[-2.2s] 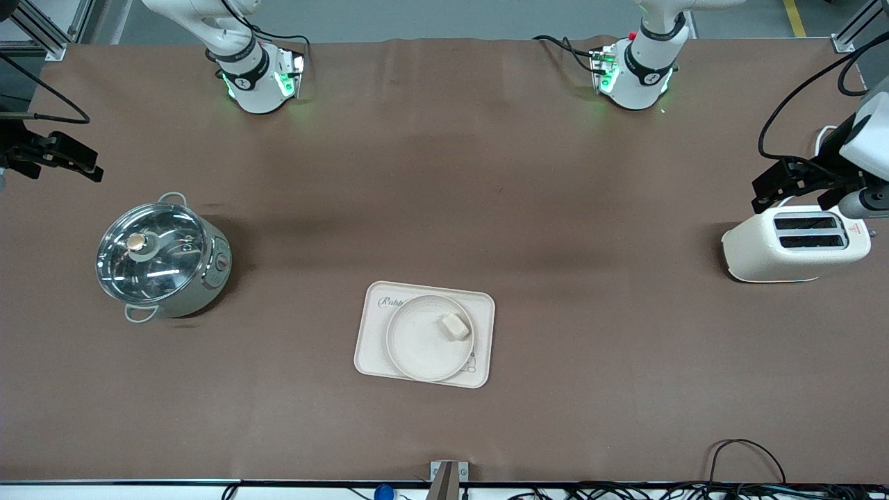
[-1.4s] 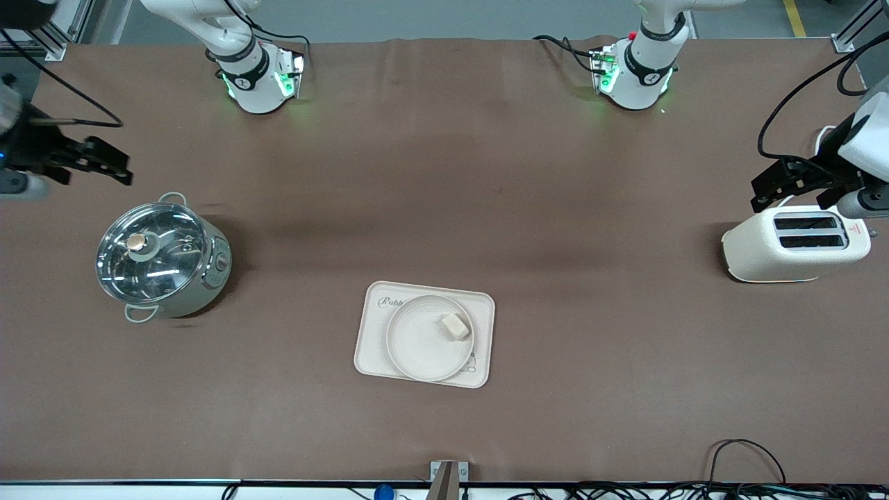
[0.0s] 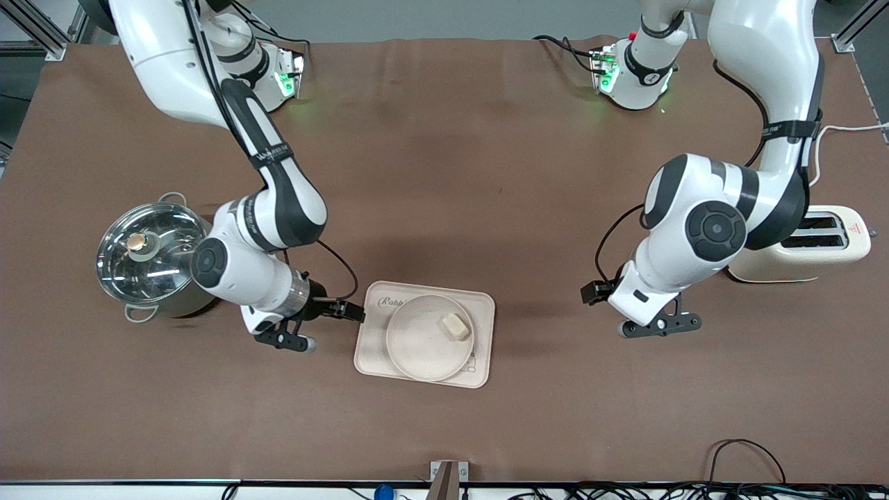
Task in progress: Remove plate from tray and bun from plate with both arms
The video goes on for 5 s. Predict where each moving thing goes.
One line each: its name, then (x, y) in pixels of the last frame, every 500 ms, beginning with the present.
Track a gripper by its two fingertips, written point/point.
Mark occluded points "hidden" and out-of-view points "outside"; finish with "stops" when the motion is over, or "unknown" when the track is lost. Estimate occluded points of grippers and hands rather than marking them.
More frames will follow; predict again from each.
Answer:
round cream plate: (429, 337) (429, 338) (429, 339) (429, 340) (435, 312) (443, 262) (438, 242) stops
small pale bun: (454, 326) (454, 326) (454, 326) (454, 327) (460, 299) (465, 248) (458, 228) (458, 228) hidden hidden hidden
robot's left gripper: (591, 301)/(635, 296) (589, 304)/(632, 297) (582, 305)/(625, 297) (582, 305)/(625, 297) (584, 305)/(626, 297) (571, 256)/(617, 246) (519, 220)/(562, 208) (495, 234)/(534, 224) (450, 229)/(487, 223) (450, 238)/(485, 231) (449, 240)/(476, 234)
robot's right gripper: (328, 312)/(361, 318) (360, 321)/(394, 325) (379, 331)/(400, 332) (390, 338)/(392, 338) (395, 319)/(397, 319) (400, 260)/(401, 260) (399, 243)/(402, 242) (367, 243)/(392, 240) (254, 228)/(295, 224) (158, 210)/(208, 208) (117, 194)/(169, 193)

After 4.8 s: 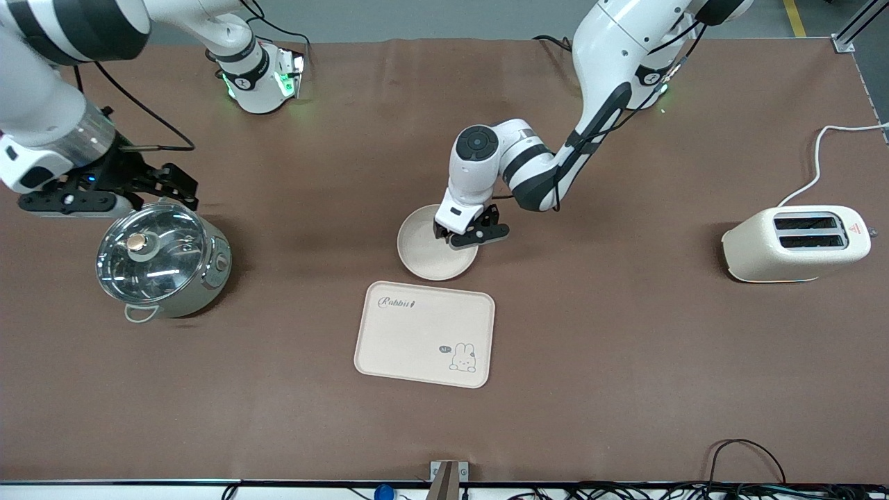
small pale bun: hidden hidden hidden hidden hidden (578, 261) (606, 272) (608, 279) (609, 285) stops
robot's left gripper: (447, 240)/(478, 233) (450, 239)/(473, 234) (458, 238)/(466, 236) (461, 239)/(462, 239) (482, 243)/(483, 243) (596, 281)/(597, 281) (610, 289)/(616, 289) (597, 300)/(630, 300) (658, 270)/(709, 270) (727, 212)/(790, 216) (743, 181)/(806, 185)
robot's right gripper: (142, 206)/(193, 206) (82, 172)/(139, 169) (42, 166)/(100, 162) (50, 167)/(108, 164) (81, 170)/(139, 164) (105, 190)/(160, 185) (98, 190)/(153, 186) (96, 189)/(151, 186) (52, 186)/(107, 188) (55, 185)/(111, 186) (54, 173)/(109, 173)

